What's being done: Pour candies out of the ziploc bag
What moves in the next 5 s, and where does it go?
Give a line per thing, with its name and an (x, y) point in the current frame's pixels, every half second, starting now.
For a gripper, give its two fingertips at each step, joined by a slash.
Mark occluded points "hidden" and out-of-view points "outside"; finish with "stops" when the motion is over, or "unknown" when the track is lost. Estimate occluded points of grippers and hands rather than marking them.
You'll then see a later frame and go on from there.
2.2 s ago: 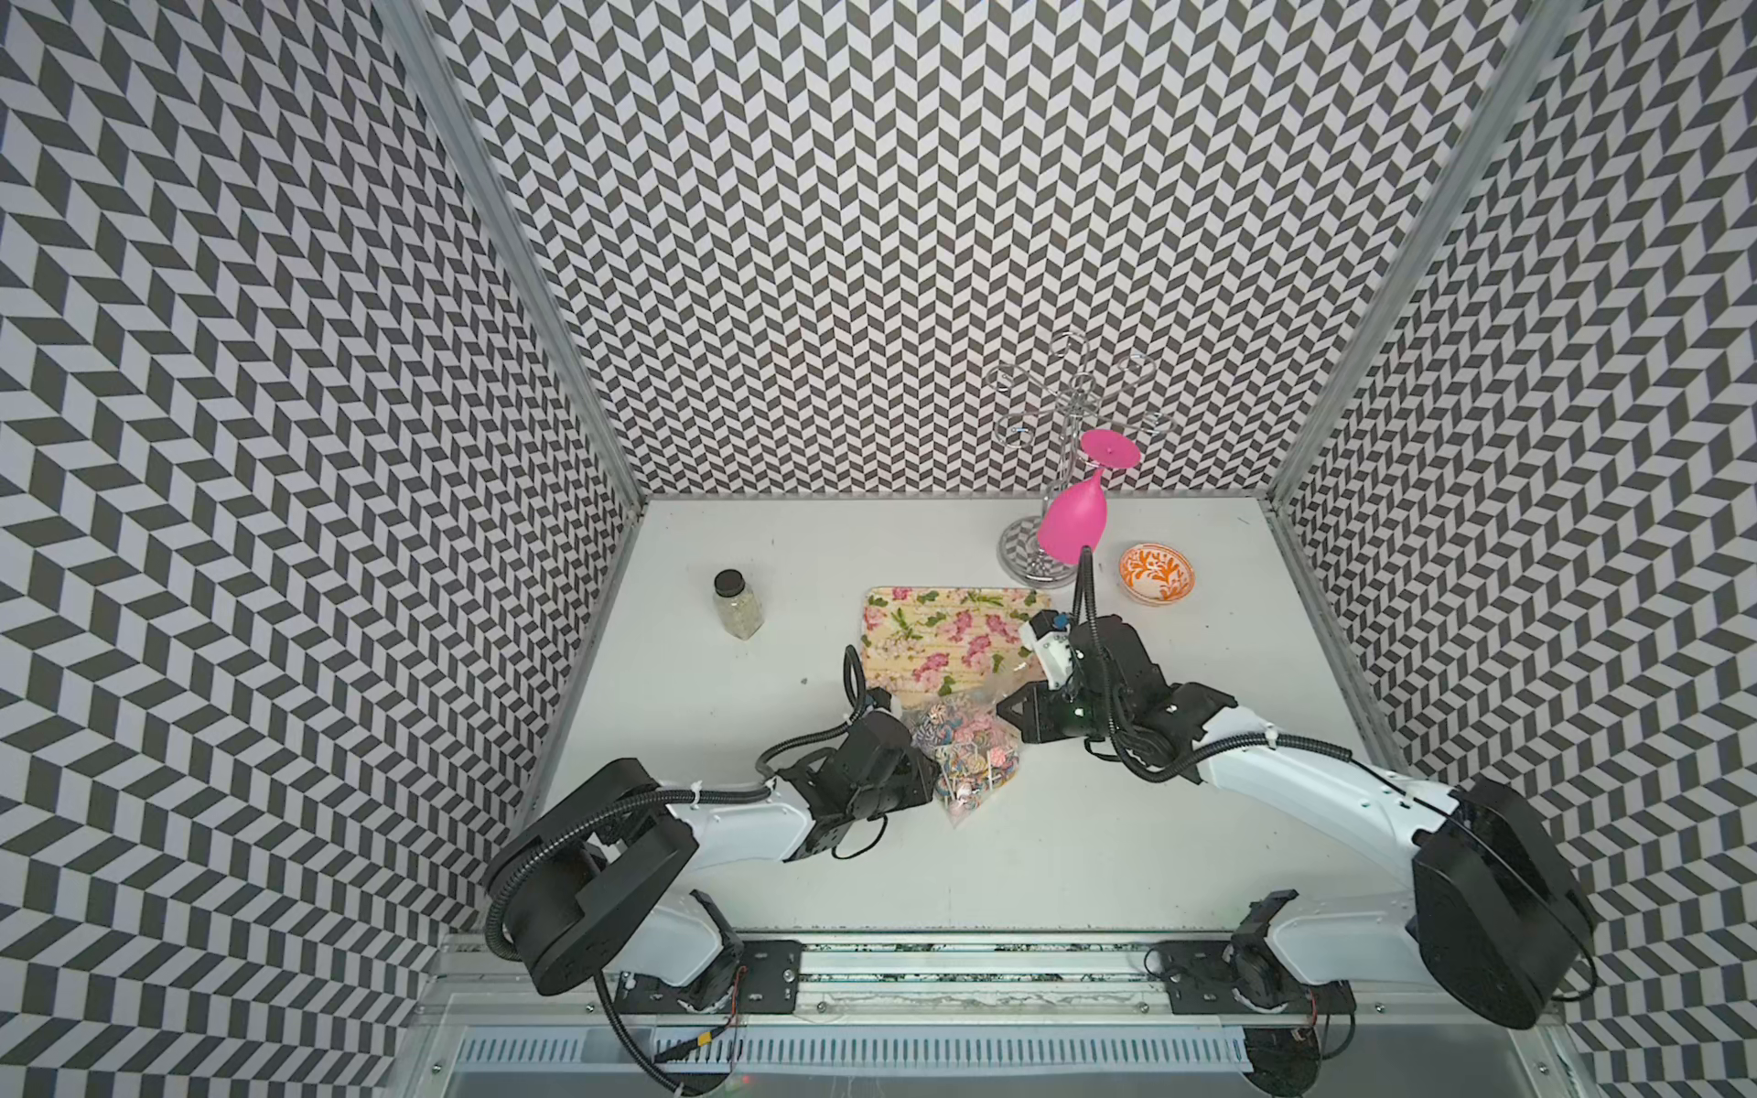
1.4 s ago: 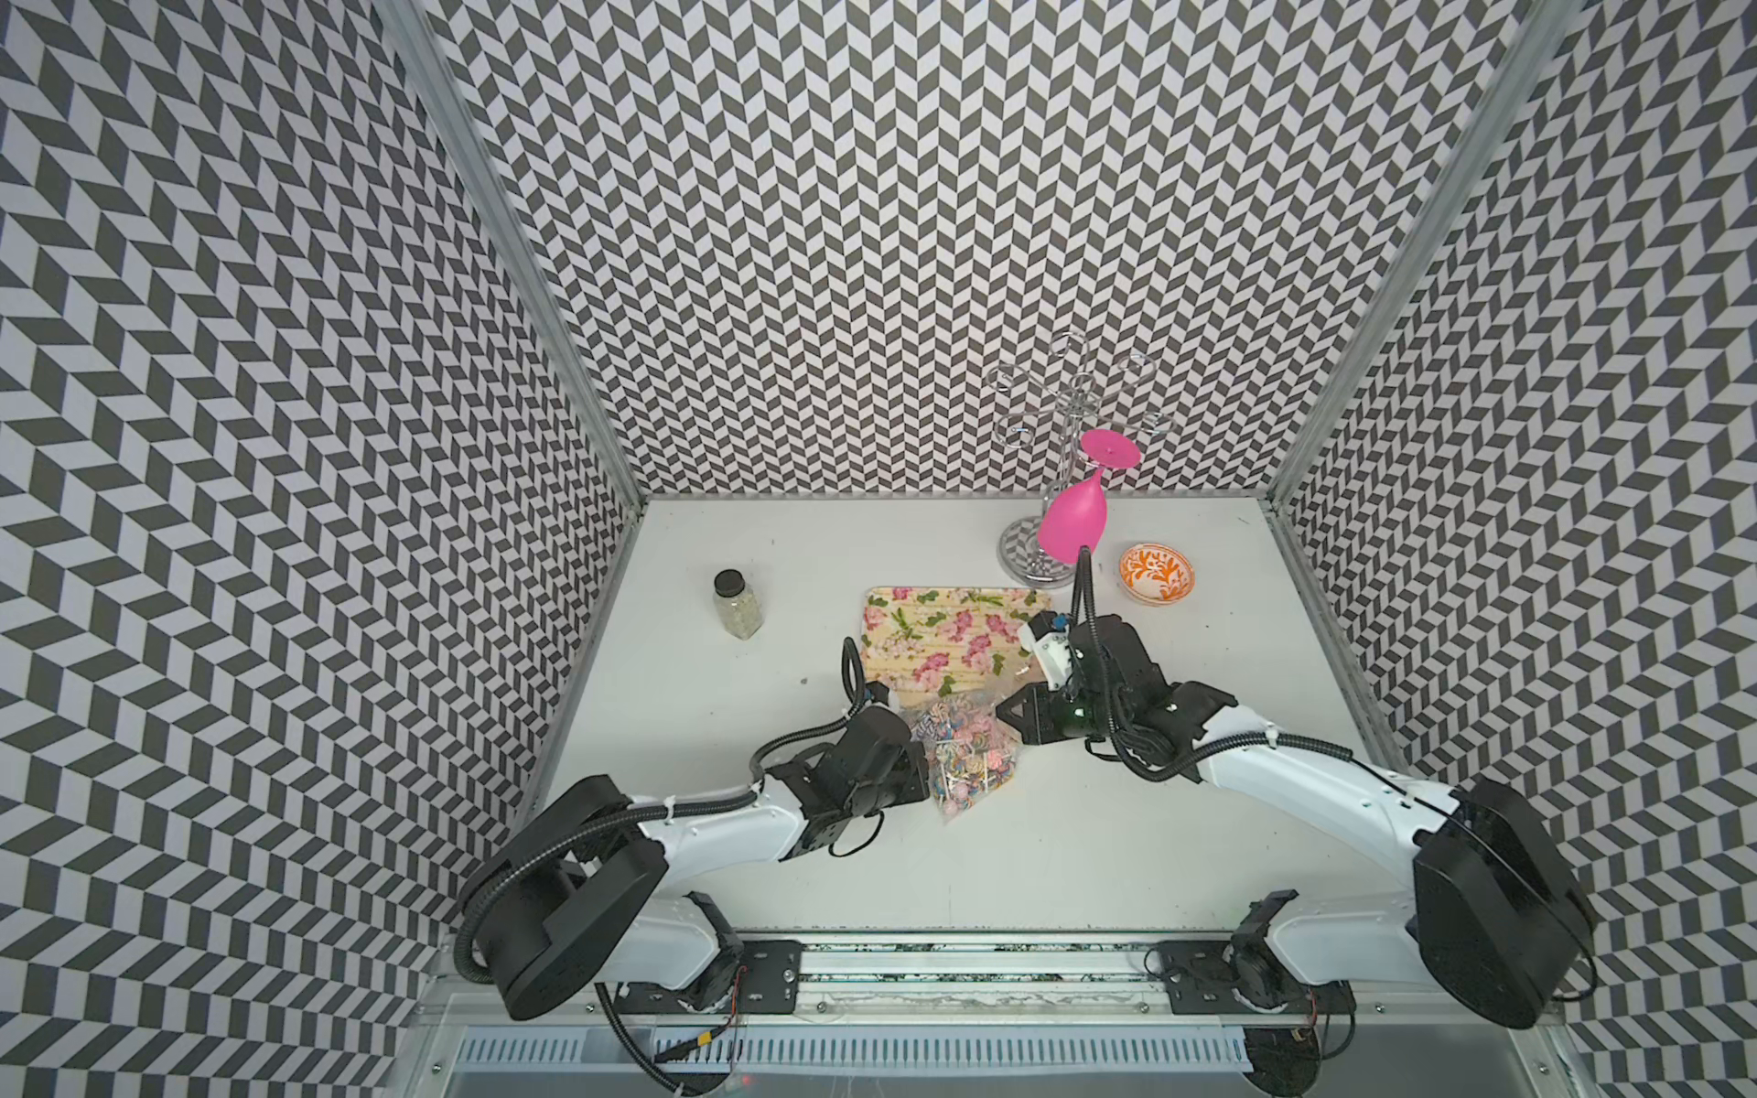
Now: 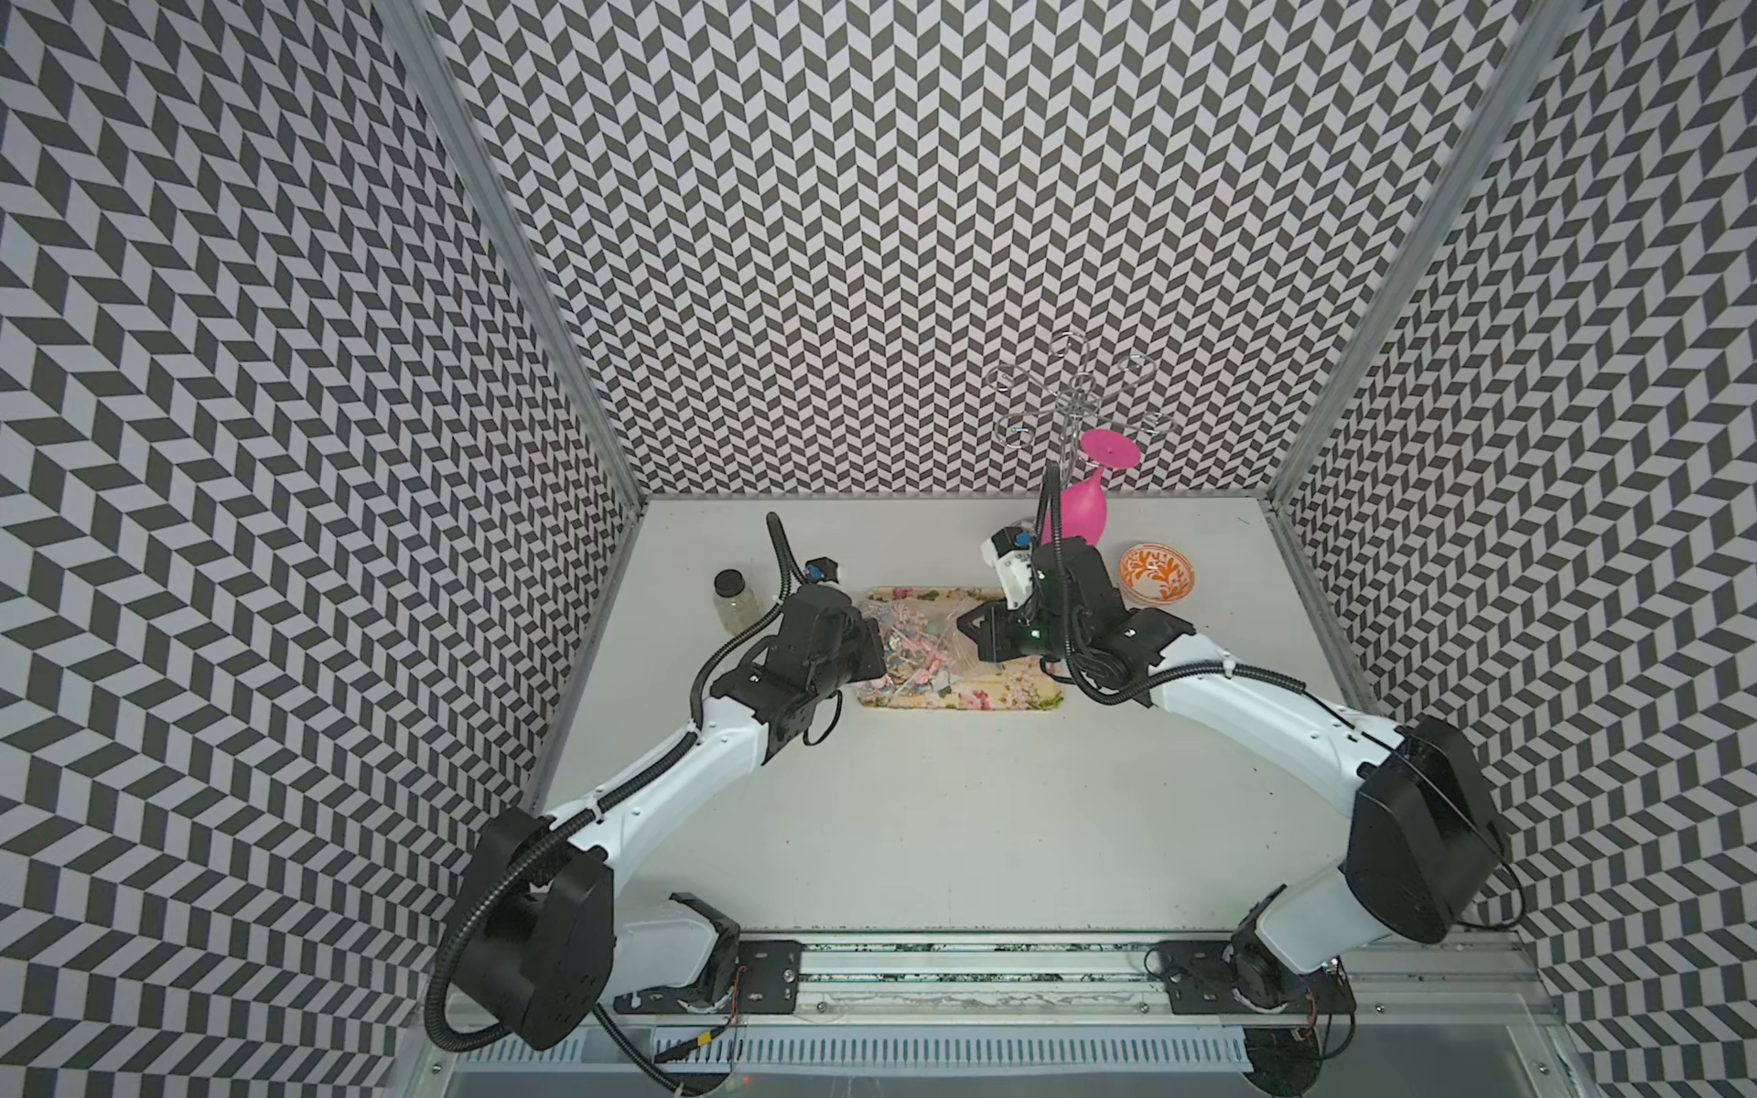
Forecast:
clear ziploc bag: (928, 645) (931, 640) (947, 623) (955, 624) (958, 642) (961, 645) (961, 645) (961, 645) (961, 633) stops
colorful candies: (920, 656) (922, 653) (942, 637) (951, 638) (961, 648) (964, 648) (964, 648) (964, 648) (968, 648) (973, 653) (978, 663)
robot's left gripper: (873, 633)/(875, 633) (877, 622)/(878, 622) (890, 587)/(891, 587) (902, 575)/(903, 575) (910, 551)/(911, 551) (896, 556)/(913, 556) (880, 624)/(918, 622) (896, 644)/(908, 643) (904, 618)/(905, 618) (921, 578)/(922, 578) (930, 564)/(932, 564)
robot's right gripper: (960, 622)/(961, 621) (972, 617)/(974, 617) (1000, 617)/(1001, 617) (1008, 619)/(1010, 619) (1009, 631)/(1011, 631) (1009, 629)/(1011, 629) (1009, 630)/(1010, 630) (1008, 631)/(1009, 631) (1005, 636)/(1006, 636) (1000, 632)/(1001, 632) (993, 621)/(995, 621)

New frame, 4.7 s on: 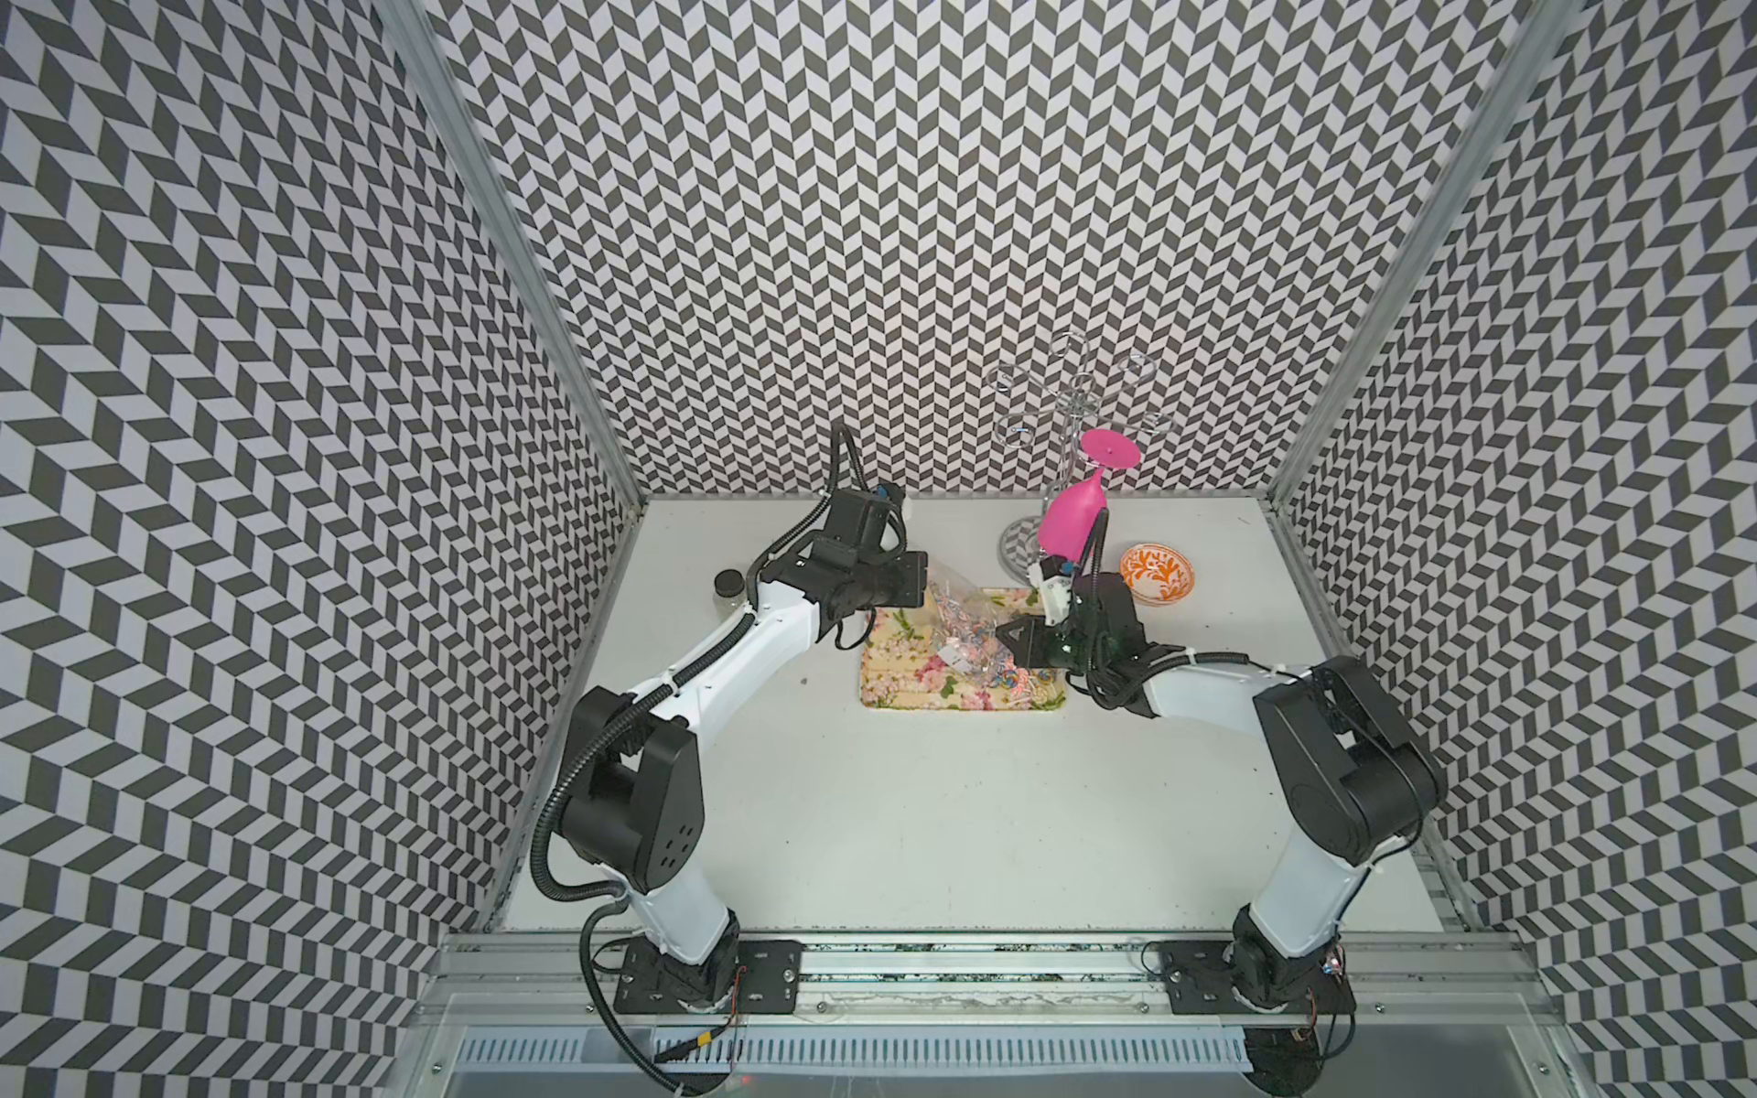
clear ziploc bag: (964, 623) (961, 620) (950, 618) (943, 612) (941, 618) (967, 700) (979, 749) (982, 763) stops
robot's left gripper: (924, 576)/(926, 576) (930, 560)/(932, 560) (919, 545)/(920, 545) (904, 528)/(906, 528) (889, 556)/(890, 557) (915, 719)/(917, 719) (913, 801)/(914, 801) (882, 811)/(929, 807) (863, 783)/(930, 779) (696, 626)/(762, 596) (671, 672)/(737, 650)
robot's right gripper: (998, 630)/(1000, 630) (991, 618)/(992, 618) (970, 614)/(972, 614) (957, 598)/(958, 598) (970, 607)/(971, 607) (1023, 673)/(1024, 672) (1033, 772)/(1035, 771) (1036, 780)/(1050, 776) (1024, 761)/(1075, 749) (1153, 606)/(1221, 626) (1181, 630)/(1254, 649)

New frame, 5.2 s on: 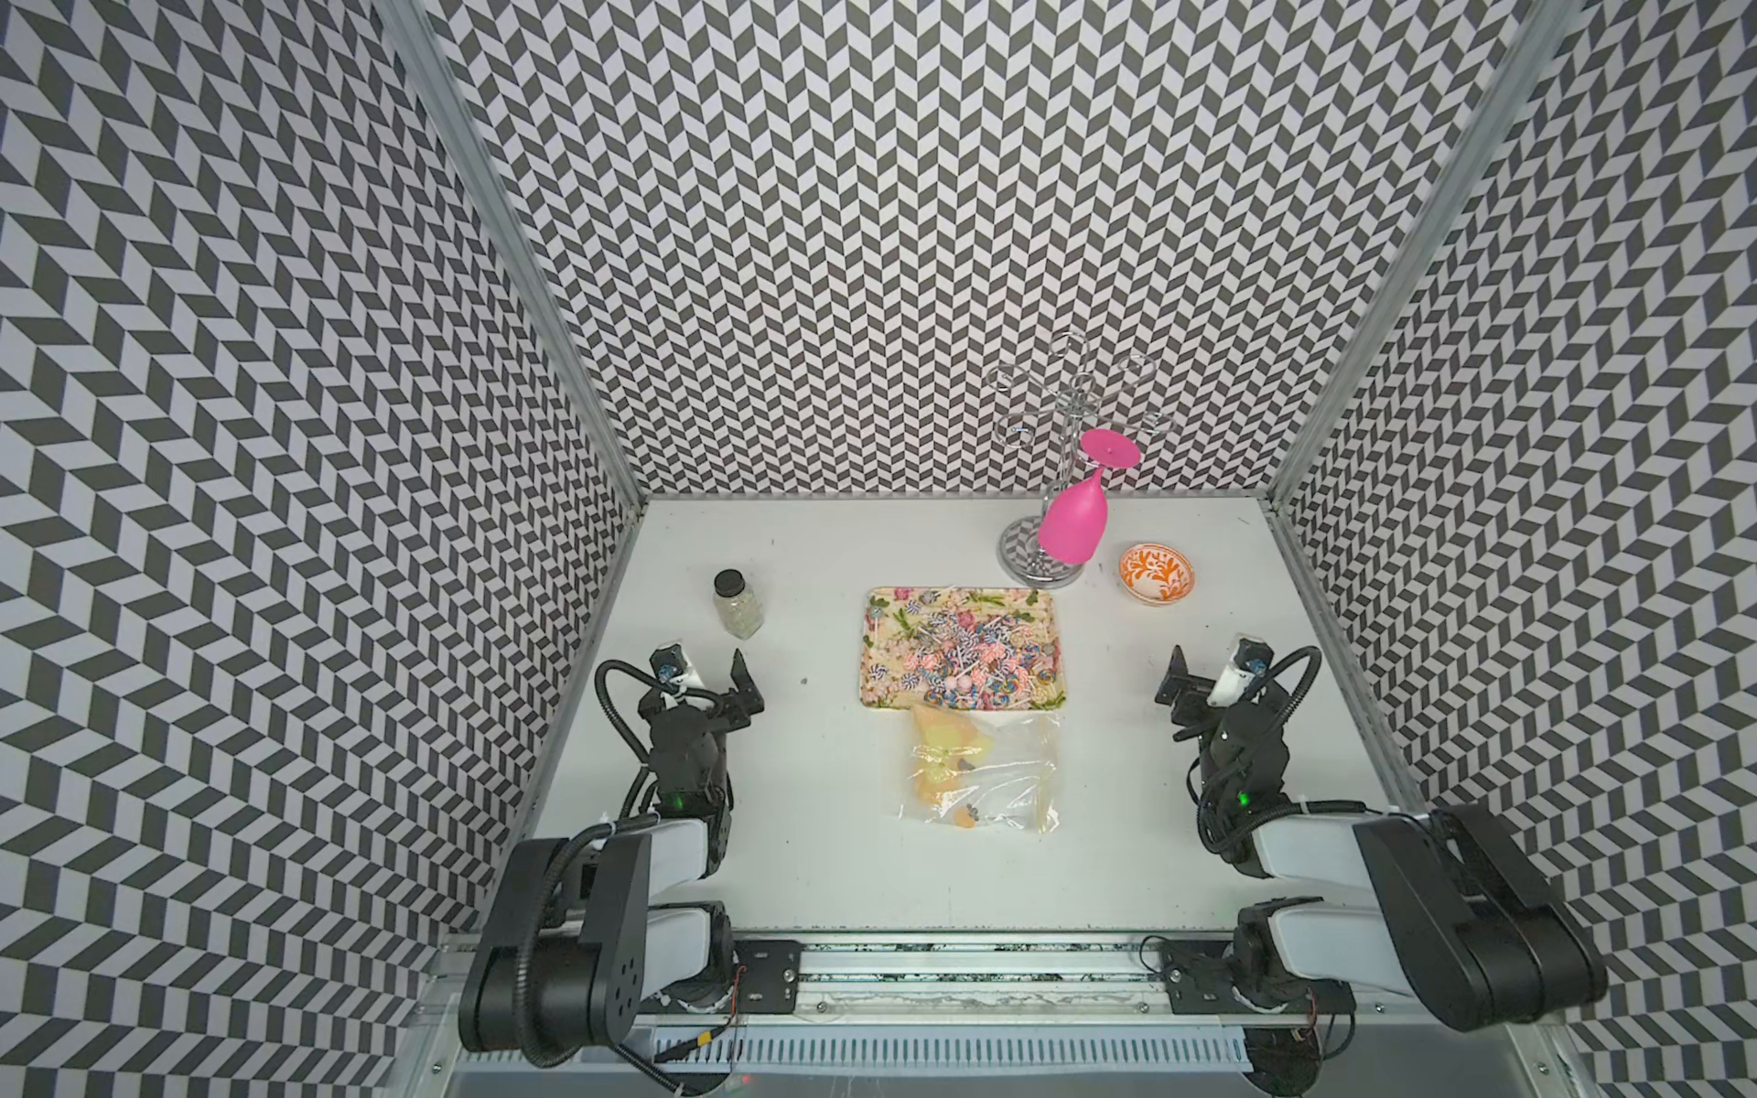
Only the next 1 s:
robot's left gripper: (674, 671)/(739, 653) (699, 631)/(766, 629) (711, 624)/(779, 625)
robot's right gripper: (1179, 648)/(1252, 665) (1176, 609)/(1247, 618) (1169, 615)/(1239, 622)

